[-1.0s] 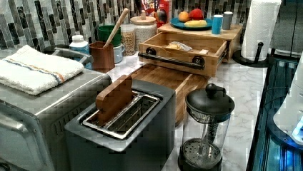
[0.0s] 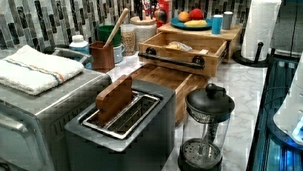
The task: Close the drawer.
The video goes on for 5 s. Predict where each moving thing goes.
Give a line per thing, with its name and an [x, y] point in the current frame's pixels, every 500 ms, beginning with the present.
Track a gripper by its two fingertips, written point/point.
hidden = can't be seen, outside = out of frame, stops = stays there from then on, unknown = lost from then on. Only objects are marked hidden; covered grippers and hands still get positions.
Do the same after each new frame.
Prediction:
wooden drawer with black handle: [182, 53] [182, 53] [182, 53] [182, 53] [182, 53] [182, 53] [182, 53] [185, 51] [187, 48] [193, 45] [197, 42]
black robot gripper: [142, 20]/[151, 19] [146, 32]/[163, 27] [152, 42]/[158, 40] [150, 53]/[152, 52] [146, 67]/[148, 66] [164, 78]/[165, 77] [176, 75]/[178, 74] [178, 70]/[179, 69] [173, 64]/[174, 63] [177, 59]/[178, 58] [180, 56]/[181, 55]

